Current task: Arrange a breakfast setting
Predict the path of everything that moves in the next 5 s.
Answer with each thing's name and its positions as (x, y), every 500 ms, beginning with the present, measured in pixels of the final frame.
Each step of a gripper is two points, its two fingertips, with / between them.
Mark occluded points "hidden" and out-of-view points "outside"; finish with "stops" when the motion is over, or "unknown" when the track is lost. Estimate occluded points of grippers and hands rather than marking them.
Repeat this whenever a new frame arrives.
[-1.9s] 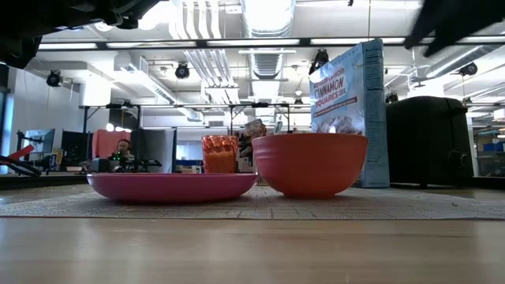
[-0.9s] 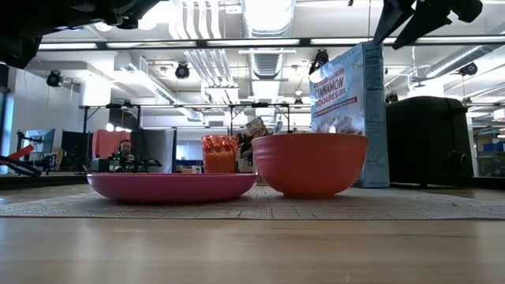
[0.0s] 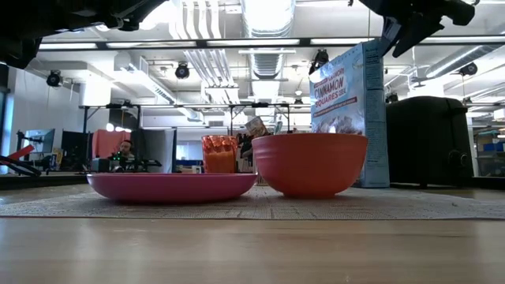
blue cinnamon squares cereal bag: (350, 118) (350, 118) (350, 118) (350, 119) (348, 121) (345, 122) (345, 122) (346, 106) (377, 91) (420, 79) (439, 65)
robot's right gripper: (383, 54)/(394, 55) (377, 58)/(397, 58) (361, 72)/(383, 71) (366, 87)/(388, 84) (350, 104)/(371, 101) (351, 106)/(363, 104) (357, 106)/(358, 106) (341, 77)/(341, 77) (368, 45)/(368, 45) (413, 13)/(413, 13) outside

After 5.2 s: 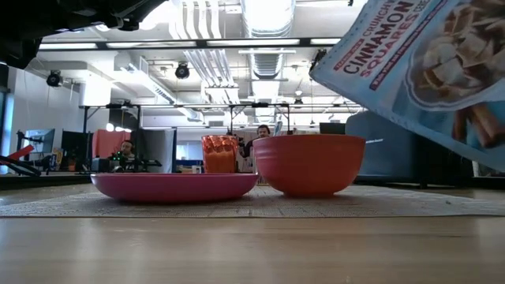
blue cinnamon squares cereal bag: (442, 61) (434, 71) (400, 57) (405, 72) (418, 79) (411, 86) (418, 93) (414, 93) (399, 89) (398, 92) (402, 92)
red bowl: (309, 164) (309, 164) (305, 163) (298, 163) (293, 165) (274, 165) (263, 166) (261, 166) stops
pink plate: (174, 187) (174, 187) (174, 187) (172, 187) (167, 187) (154, 186) (150, 186) stops
woven placemat: (256, 200) (256, 200) (256, 200) (254, 200) (249, 200) (231, 199) (223, 198) stops
robot's right gripper: outside outside outside (418, 14)/(418, 14) outside (451, 19)/(452, 19) (461, 34)/(471, 39) (452, 53)/(467, 57) (454, 48)/(468, 53) (451, 27)/(464, 35) (446, 34)/(457, 42)

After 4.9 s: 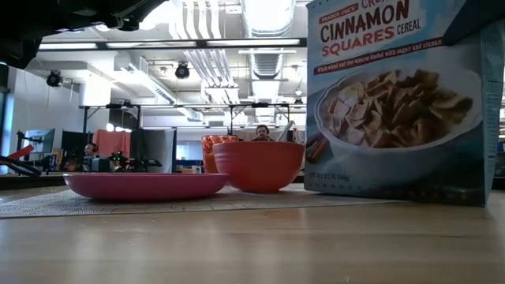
blue cinnamon squares cereal bag: (402, 92) (399, 92) (397, 92) (397, 92) (388, 93) (379, 94) (373, 95) (371, 95) (372, 95) (371, 95) (367, 74)
red bowl: (259, 166) (259, 166) (259, 166) (258, 166) (254, 166) (250, 166) stops
robot's right gripper: (451, 41)/(463, 47) (451, 17)/(460, 28) (484, 23)/(488, 36) (459, 72)/(469, 76) (453, 81)/(463, 87) (432, 83)/(442, 90) (440, 97)/(451, 101) (429, 88)/(440, 89) (420, 83)/(438, 89) (394, 84)/(414, 88) (397, 92)/(409, 93)

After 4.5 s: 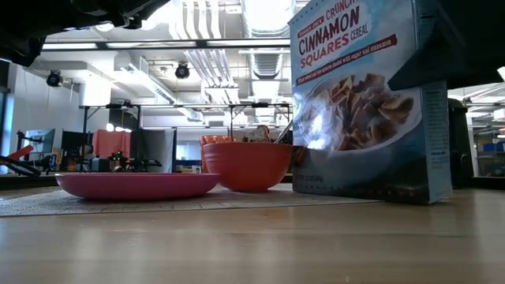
blue cinnamon squares cereal bag: (371, 95) (367, 74) (364, 54) (362, 38) (369, 38) (380, 40) (378, 42) (354, 38) (304, 26) (282, 23) (277, 25)
robot's left gripper: outside outside outside outside outside outside outside outside outside outside outside/(180, 5)
robot's right gripper: (394, 84)/(414, 88) (397, 92)/(409, 93) (404, 70)/(411, 70) outside outside outside outside outside outside outside outside

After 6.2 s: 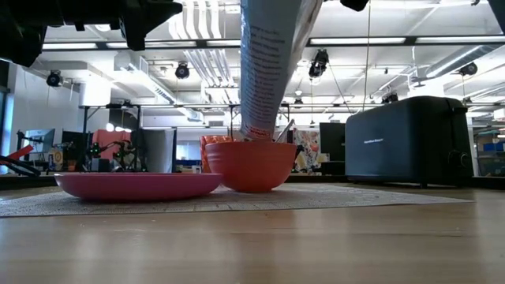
blue cinnamon squares cereal bag: (279, 35) (276, 34) (277, 37) (279, 39) (281, 41) (290, 43) (325, 46) (336, 55) (339, 62) (341, 41) (339, 20)
robot's right gripper: outside outside outside outside outside outside outside outside (344, 0)/(348, 9) outside outside

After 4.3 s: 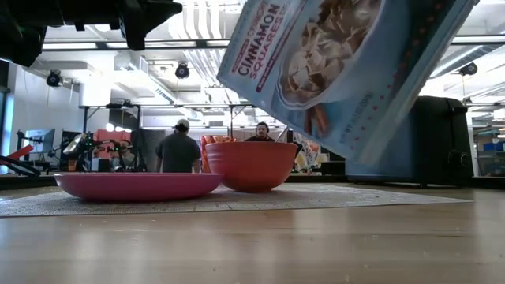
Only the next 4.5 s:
blue cinnamon squares cereal bag: (341, 54) (341, 21) (335, 19) (344, 11) (364, 6) (373, 3) (376, 3) (377, 4) (377, 5) (387, 2)
robot's left gripper: outside/(179, 8) outside/(179, 8) outside (225, 6)/outside (242, 6)/outside outside (210, 22)/(205, 7) (226, 38)/(224, 20) (225, 41)/(225, 26) (231, 15)/outside

